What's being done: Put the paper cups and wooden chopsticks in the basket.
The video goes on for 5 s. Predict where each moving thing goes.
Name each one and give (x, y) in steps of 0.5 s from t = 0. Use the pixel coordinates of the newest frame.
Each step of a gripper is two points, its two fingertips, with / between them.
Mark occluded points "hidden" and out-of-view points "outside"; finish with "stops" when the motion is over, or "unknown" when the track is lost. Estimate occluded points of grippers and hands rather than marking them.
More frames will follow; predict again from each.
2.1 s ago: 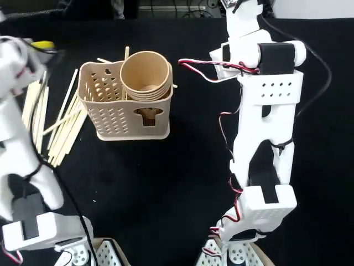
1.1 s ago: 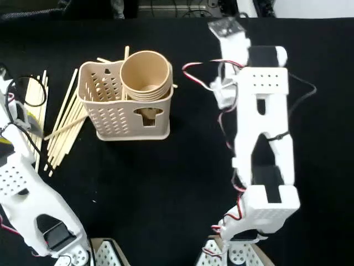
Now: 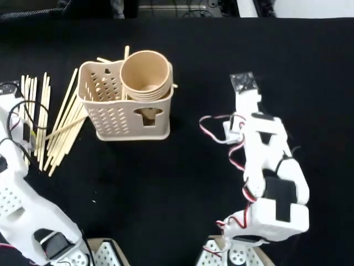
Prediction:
wooden chopstick: (23, 117) (21, 119) (14, 132) (8, 152) hidden (50, 65) (80, 58) (97, 80) (98, 88) stops
wooden chopstick: (32, 119) (30, 127) (29, 120) (29, 120) (29, 120) (29, 120) (29, 120) (29, 120) (29, 120) (29, 120) hidden
wooden chopstick: (30, 123) (32, 145) (30, 158) (30, 158) (30, 158) (30, 158) (30, 158) (30, 158) hidden (30, 158) hidden
left gripper: (17, 143)/(36, 139) (23, 140)/(33, 137) (13, 140)/(19, 139) (3, 138)/(6, 136) (18, 112)/(20, 109) (55, 81)/(61, 79) (83, 73)/(89, 71) (75, 84)/(94, 81) (10, 101)/(32, 90) (15, 116)/(40, 109) (33, 120)/(48, 117)

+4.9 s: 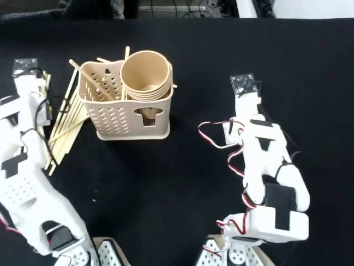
wooden chopstick: (98, 88) (98, 88) (98, 88) (98, 88) (98, 88) (98, 88) (98, 88) (100, 87) (105, 83) (104, 84) (102, 86)
wooden chopstick: (41, 116) (39, 118) (27, 103) (52, 110) (112, 134) (146, 152) (147, 155) stops
wooden chopstick: (43, 119) (40, 119) (23, 95) (27, 70) (47, 49) (57, 26) (67, 27) (77, 42) (102, 55) (109, 91) (102, 101)
left gripper: (32, 119)/(50, 115) (35, 125)/(43, 122) (23, 100)/(30, 98) (21, 66)/(28, 64) (38, 38)/(45, 36) (36, 12)/(43, 11) (39, 0)/(47, 0) (60, 21)/(67, 20) (87, 53)/(105, 50) (50, 76)/(68, 70) (3, 99)/(16, 90)

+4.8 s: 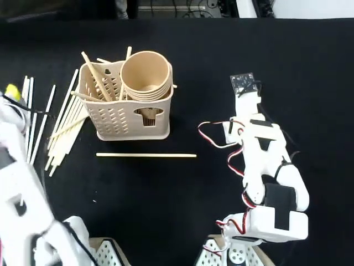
wooden chopstick: (20, 117) (22, 116) (23, 115) (19, 109) (15, 101) (7, 97) (18, 75) (42, 56) (63, 49) (87, 64) (102, 82)
wooden chopstick: (28, 119) (28, 118) (28, 118) (29, 117) (34, 115) (38, 102) (37, 94) stops
wooden chopstick: (29, 157) (29, 157) (30, 156) (33, 156) (36, 156) (35, 157) (34, 157) hidden hidden hidden hidden
wooden chopstick: (23, 121) (24, 121) (26, 120) (29, 121) (35, 122) (42, 123) (42, 123) hidden hidden hidden hidden
left gripper: (0, 95)/(11, 85) (8, 104)/(23, 96) (15, 112)/(35, 106) (11, 104)/(25, 101) (4, 89)/(8, 86) (0, 72)/(0, 69) (10, 52)/(14, 50) (29, 37)/(36, 35) (51, 32)/(57, 29) (59, 41)/(75, 37) (37, 70)/(60, 62)

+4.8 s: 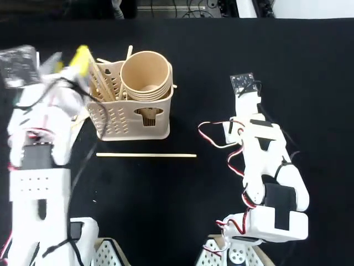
wooden chopstick: (100, 89) (99, 89) (99, 89) (99, 89) (99, 89) (99, 89) (99, 87) (99, 83) (98, 81) (98, 87) (98, 87)
wooden chopstick: (102, 101) (102, 101) (102, 101) (102, 101) (102, 101) (102, 101) (101, 99) (100, 96) stops
wooden chopstick: (39, 92) (39, 92) (39, 89) (30, 90) (25, 91) hidden (40, 58) (77, 58) (92, 58) (73, 58) (76, 57)
wooden chopstick: hidden (34, 157) (31, 161) (31, 165) (30, 168) (30, 169) hidden (30, 169) stops
left gripper: (60, 53)/(85, 46) (3, 97)/(23, 86) (23, 110)/(40, 105) (23, 106)/(33, 103) (14, 98)/(21, 95) (15, 85)/(23, 82) (48, 80)/(56, 78) (82, 86)/(90, 84) (96, 88)/(103, 87) (83, 86)/(91, 85) (86, 85)/(93, 83)

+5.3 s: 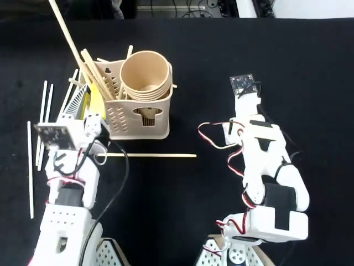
wooden chopstick: (77, 57) (112, 103) (113, 106) (113, 106) (113, 106) (113, 106) (113, 106) (113, 106) (113, 106) (116, 106) (118, 105)
wooden chopstick: (30, 169) (30, 169) (30, 169) (30, 169) (29, 169) hidden hidden (18, 62) (53, 47) (90, 68) (120, 84)
left gripper: (87, 84)/(93, 83) (79, 95)/(101, 92) (0, 130)/(6, 117) (8, 147)/(30, 137) (20, 145)/(32, 140) (18, 125)/(27, 122) (10, 88)/(14, 85) (6, 50)/(7, 48) (33, 30)/(40, 28) (26, 58)/(41, 52) (22, 84)/(43, 75)

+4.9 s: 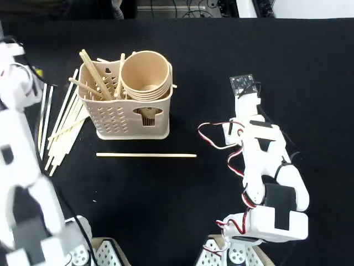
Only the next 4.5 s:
wooden chopstick: (41, 123) (41, 123) hidden (39, 123) hidden (40, 55) (56, 30) (77, 55) (96, 85) (94, 99)
left gripper: (19, 80)/(41, 71) (30, 98)/(50, 90) (37, 107)/(52, 103) (37, 104)/(44, 102) (26, 67)/(33, 64) (18, 16)/(26, 15) (25, 2)/(33, 1) (51, 26)/(65, 22) (59, 60)/(80, 54) (28, 89)/(49, 83)

